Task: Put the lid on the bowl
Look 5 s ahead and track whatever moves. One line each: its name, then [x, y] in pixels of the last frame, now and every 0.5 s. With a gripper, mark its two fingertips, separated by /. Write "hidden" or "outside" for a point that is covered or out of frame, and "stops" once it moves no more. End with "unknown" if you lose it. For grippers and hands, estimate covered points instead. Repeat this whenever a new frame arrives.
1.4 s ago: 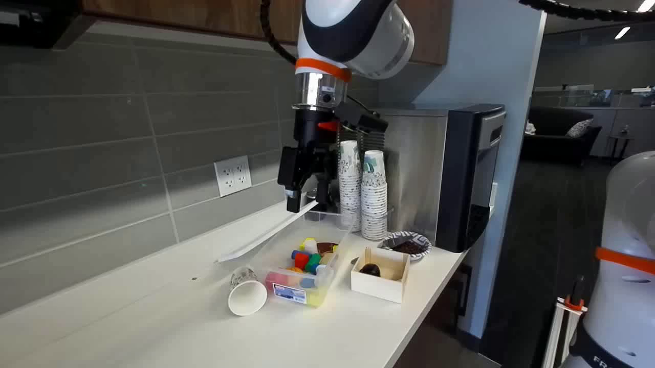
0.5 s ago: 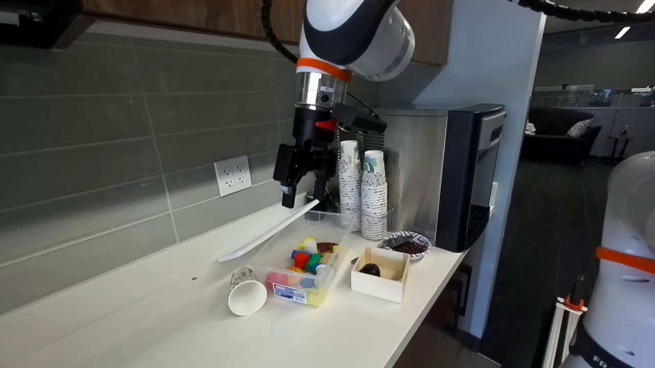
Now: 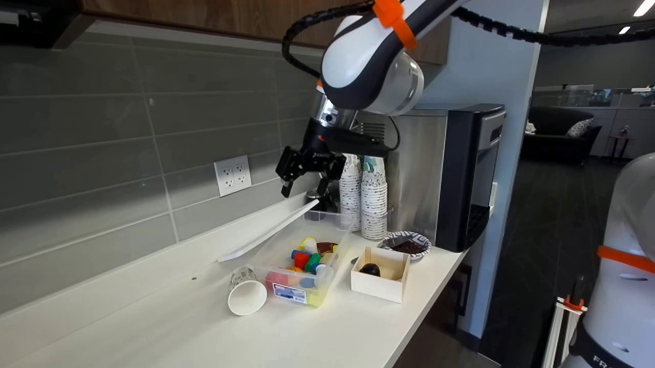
white plastic lid: [269, 233] [269, 233] [269, 233] [269, 233] [269, 233] [269, 233] [268, 233] [264, 234] [260, 232] [250, 225] [248, 210]
patterned paper cup: [246, 291] [246, 291] [246, 291] [246, 291] [246, 291] [246, 291] [244, 292] [234, 294] [218, 298] [196, 300] [178, 301]
gripper: [319, 195]/[287, 196] [326, 197]/[296, 192] [317, 209]/[289, 199] [310, 215]/[284, 203] [309, 220]/[285, 208] [306, 223]/[283, 211] [294, 225]/[283, 219] [289, 222]/[285, 219] [281, 213]/[279, 212] [271, 207]/[269, 205] [271, 187]/[269, 186]

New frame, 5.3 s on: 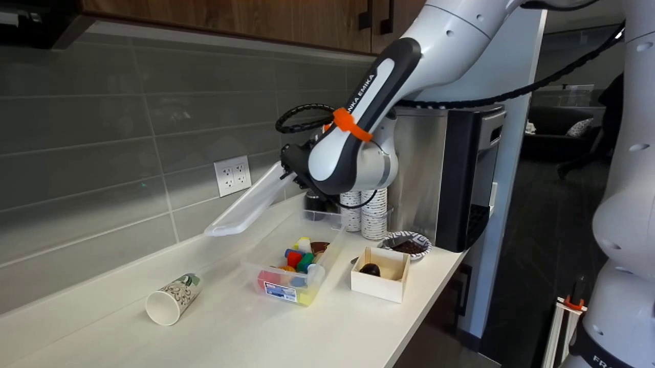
white plastic lid: [255, 198] [277, 212] [291, 215] [303, 217] [307, 212] [302, 217] [299, 222] [297, 225] stops
patterned paper cup: [173, 301] [188, 301] [200, 301] [209, 300] [195, 301] [186, 302] [181, 302] [191, 301] [201, 301] [194, 301] [187, 302]
gripper: [284, 181]/[282, 179] [305, 194]/[303, 192] [325, 197]/[324, 195] [334, 202]/[332, 200] [337, 197]/[335, 195] [332, 202]/[330, 199] [328, 210]/[326, 208] [326, 212]/[324, 210] [322, 213]/[320, 211] [319, 216]/[318, 214] [324, 222]/[315, 208]

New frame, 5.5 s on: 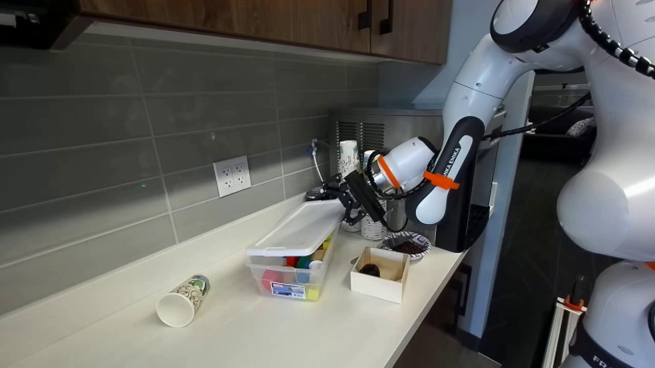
white plastic lid: [302, 228] [301, 236] [301, 239] [303, 239] [303, 239] [303, 239] [303, 239] [302, 239] [299, 240] [295, 241] [293, 242]
gripper: [334, 223]/[317, 200] [337, 240]/[317, 218] [341, 241]/[319, 220] [349, 232]/[327, 212] [355, 231]/[334, 211] [361, 226]/[339, 207] [361, 227]/[339, 210] [359, 225]/[337, 210] [356, 220]/[335, 204] [347, 217]/[326, 201] [347, 219]/[326, 203]

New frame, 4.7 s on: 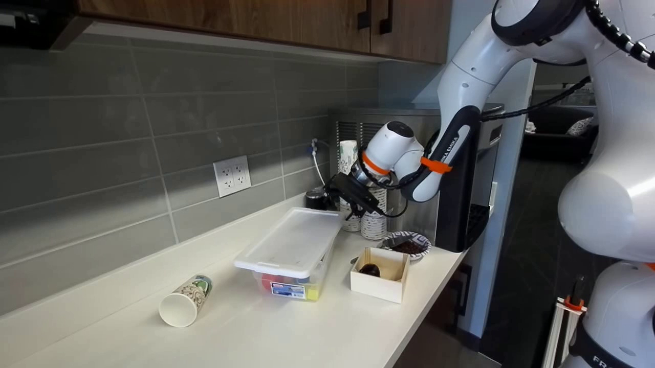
gripper: [346, 219]/[325, 203] [349, 217]/[328, 202] [350, 215]/[330, 199] [344, 212]/[323, 197] [345, 208]/[323, 194] [335, 205]/[312, 191] [327, 213]/[304, 199] [329, 215]/[306, 202] [334, 215]/[313, 201] [334, 211]/[313, 198] [324, 204]/[303, 190]

